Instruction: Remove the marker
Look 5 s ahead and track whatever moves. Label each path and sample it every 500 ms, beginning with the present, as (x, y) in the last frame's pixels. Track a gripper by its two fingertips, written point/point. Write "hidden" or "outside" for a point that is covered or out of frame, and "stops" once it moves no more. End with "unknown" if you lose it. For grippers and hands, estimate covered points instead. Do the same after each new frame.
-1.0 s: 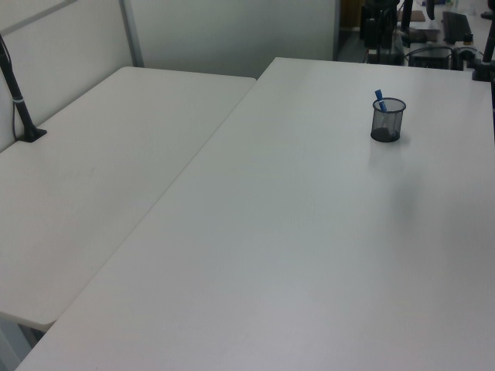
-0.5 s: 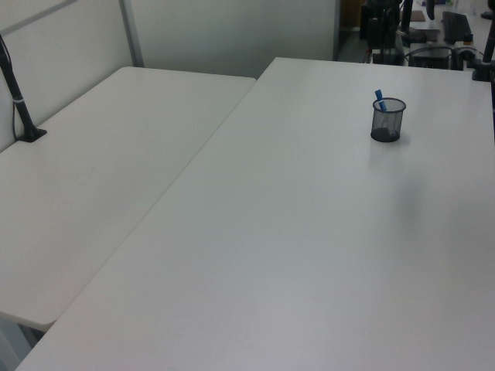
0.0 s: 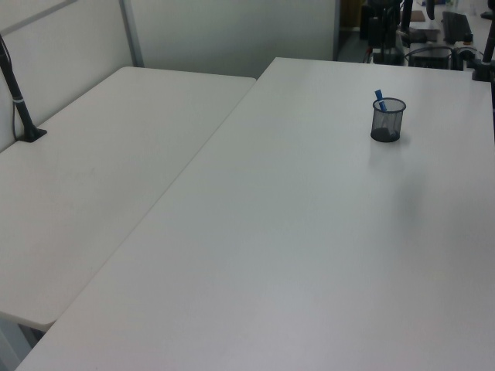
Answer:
blue and white marker: (386, 114) (386, 114) (386, 114) (386, 114) (386, 114) (386, 114) (386, 114) (386, 114) (386, 113) (385, 111) (383, 99)
gripper: (390, 47)/(379, 62) (390, 48)/(378, 62) (389, 49)/(378, 62) (385, 42)/(372, 54) (380, 52)/(363, 63) (391, 66)/(377, 78) (388, 86)/(375, 97) (384, 92)/(374, 101) (380, 95)/(374, 100) (378, 95)/(374, 98) (374, 84)/(371, 86)

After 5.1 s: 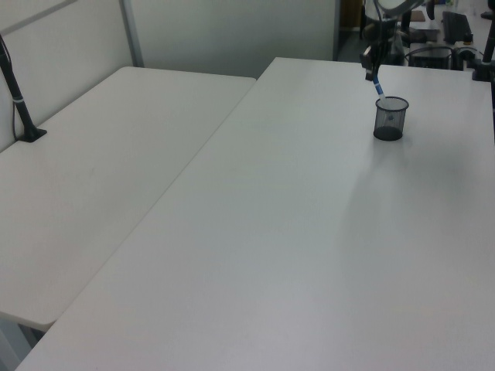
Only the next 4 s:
blue and white marker: (382, 97) (381, 65) (379, 88) (376, 132) (373, 166) (364, 182) stops
gripper: (372, 78)/(369, 80) (371, 40)/(368, 42) (366, 66)/(364, 68) (355, 122)/(354, 125) (353, 152)/(351, 156) (340, 160)/(337, 168) (339, 115)/(327, 132) (364, 63)/(350, 76) (370, 54)/(355, 66)

